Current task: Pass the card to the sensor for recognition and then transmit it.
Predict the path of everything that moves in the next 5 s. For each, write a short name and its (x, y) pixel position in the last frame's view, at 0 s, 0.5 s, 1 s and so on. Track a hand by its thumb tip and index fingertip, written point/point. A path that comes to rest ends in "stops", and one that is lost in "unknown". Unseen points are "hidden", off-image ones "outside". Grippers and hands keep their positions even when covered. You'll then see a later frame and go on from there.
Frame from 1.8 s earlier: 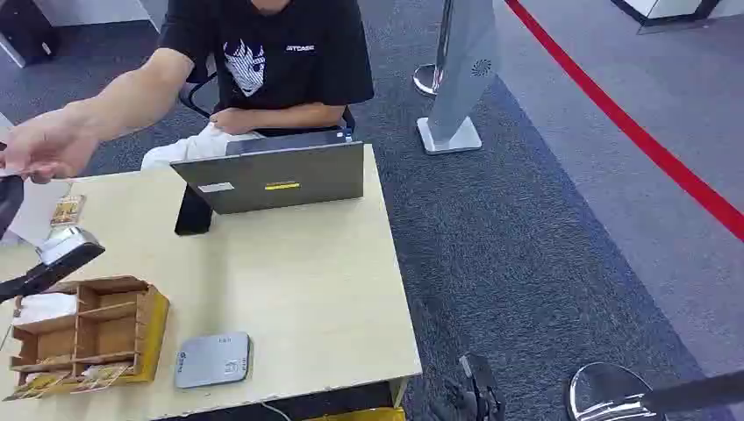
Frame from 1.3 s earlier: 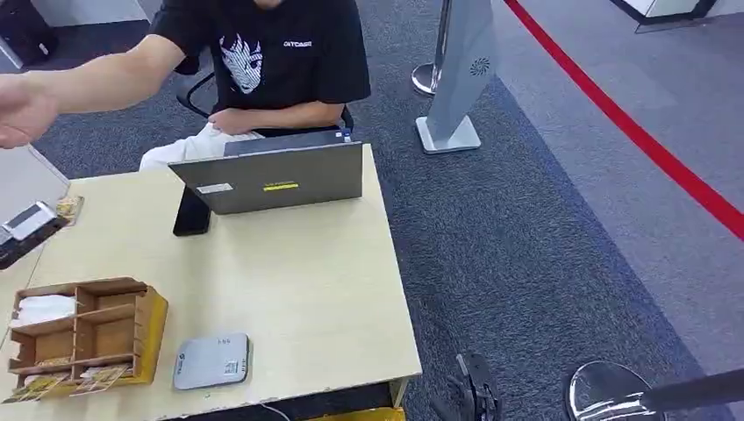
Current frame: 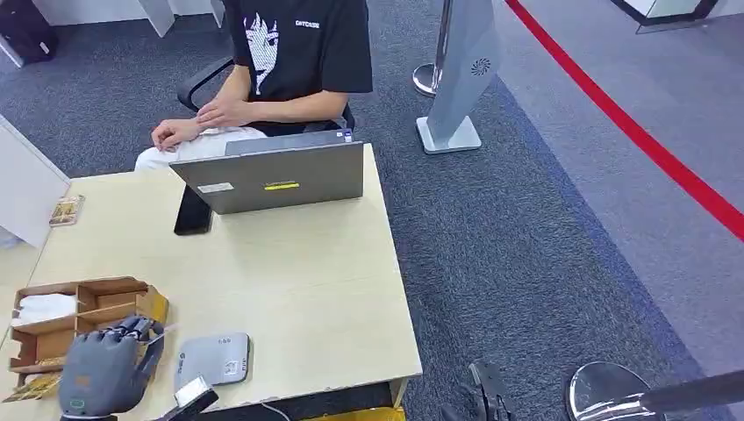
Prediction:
white ID card: (156, 335) hidden hidden (99, 177) (99, 174) (97, 183) (93, 200) (91, 209) stops
left robot hand: (159, 337)/(155, 326) (189, 357)/(186, 344) (189, 331)/(185, 318) (135, 239)/(131, 225) (95, 182)/(92, 166) (120, 241)/(115, 209) (164, 342)/(157, 284) (163, 407)/(159, 333) (108, 419)/(112, 344) (72, 419)/(80, 343) (71, 413)/(82, 338)
right robot hand: (444, 408)/(460, 391) (443, 404)/(459, 386) (442, 403)/(458, 384) (433, 402)/(450, 383) (427, 402)/(443, 383) (431, 404)/(447, 385) (437, 406)/(454, 390) (445, 406)/(463, 394) (452, 402)/(469, 395) (452, 397)/(470, 390) (449, 393)/(467, 385)
human hand on the left: (164, 144)/(157, 147) (166, 147)/(159, 149) (166, 147)/(159, 149) (142, 144)/(132, 147) (111, 157)/(94, 156) (102, 171)/(83, 168) (103, 176)/(87, 178) (129, 167)/(113, 171) (163, 152)/(146, 156) stops

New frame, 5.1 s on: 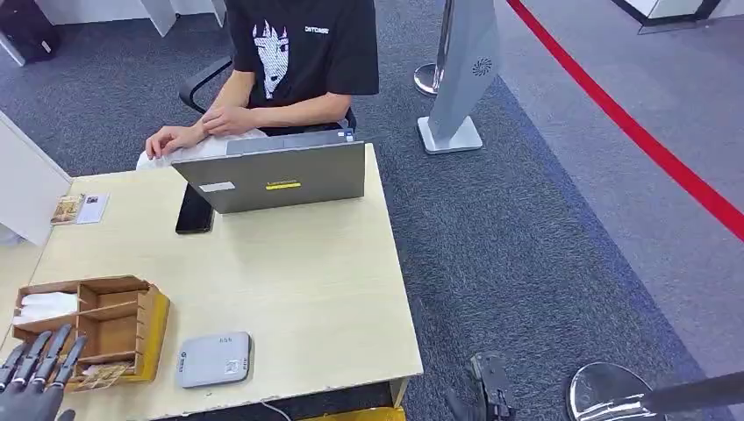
yellow patterned card: (101, 376) (101, 376) (101, 376) (91, 362) (84, 351) hidden (6, 220) (34, 175) (65, 196) (69, 206) (67, 209)
left robot hand: (70, 412)/(84, 337) (87, 409)/(102, 337) (91, 407)/(105, 338) (80, 382)/(89, 341) (72, 362)/(77, 343) outside outside outside outside outside outside
right robot hand: (448, 392)/(466, 384) (444, 392)/(462, 381) (444, 394)/(462, 384) (443, 396)/(461, 385) (441, 398)/(459, 386) (434, 398)/(451, 384) (428, 398)/(446, 383) (432, 406)/(450, 393) outside outside outside
human hand on the left: (165, 152)/(150, 157) (165, 152)/(150, 157) (166, 152)/(151, 157) (167, 152)/(152, 157) (151, 155)/(135, 163) (70, 177)/(51, 192) (10, 200)/(0, 205) (30, 183)/(19, 188) (75, 197)/(51, 199) (79, 209)/(55, 209) (73, 216)/(50, 217)

